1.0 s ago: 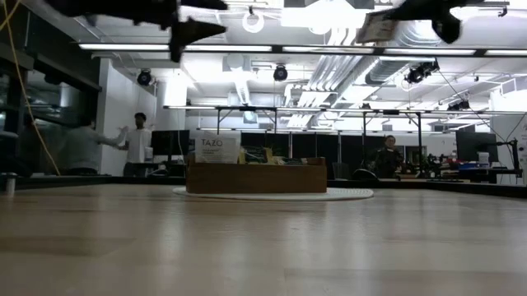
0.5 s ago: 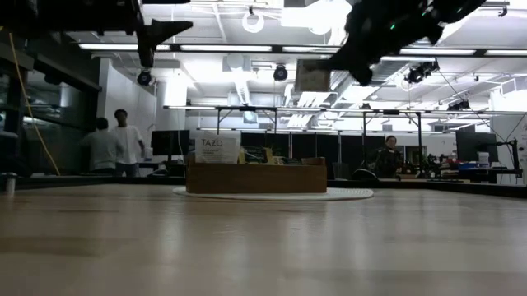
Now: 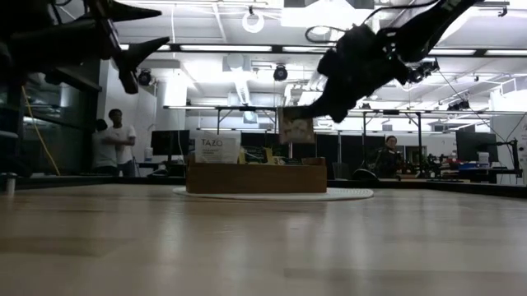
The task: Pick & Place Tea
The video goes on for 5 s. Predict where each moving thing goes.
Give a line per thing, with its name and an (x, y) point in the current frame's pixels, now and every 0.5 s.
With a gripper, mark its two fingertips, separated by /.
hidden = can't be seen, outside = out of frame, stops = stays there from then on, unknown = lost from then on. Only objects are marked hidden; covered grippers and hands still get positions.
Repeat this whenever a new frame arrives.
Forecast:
tan tea packet: (296, 125) (298, 146) (301, 166) (301, 170) stops
robot's left gripper: (172, 35)/(164, 10) (168, 36)/(159, 11) (167, 35)/(157, 10) (167, 37)/(157, 12) (167, 44)/(158, 18) (169, 54)/(160, 30) (169, 55)/(161, 33) (168, 52)/(161, 32) (152, 52)/(145, 33) (146, 62)/(141, 43) (146, 59)/(142, 42)
robot's right gripper: (301, 113)/(301, 113) (295, 137)/(295, 137) (302, 151)/(302, 151) (301, 156)/(301, 156) (306, 133)/(306, 141) (335, 32)/(333, 49) outside/(383, 11) (388, 5)/(379, 27) (409, 6)/(398, 28) (412, 18)/(404, 39) (415, 17)/(405, 37)

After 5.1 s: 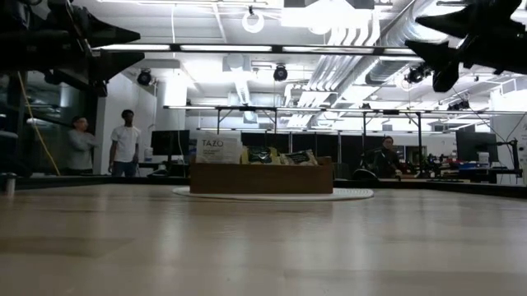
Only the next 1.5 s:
robot's left gripper: (146, 59)/(142, 41) (146, 82)/(144, 66) (145, 90)/(143, 75) (145, 90)/(143, 75)
robot's right gripper: (415, 18)/(405, 39) (409, 35)/(401, 56) stops

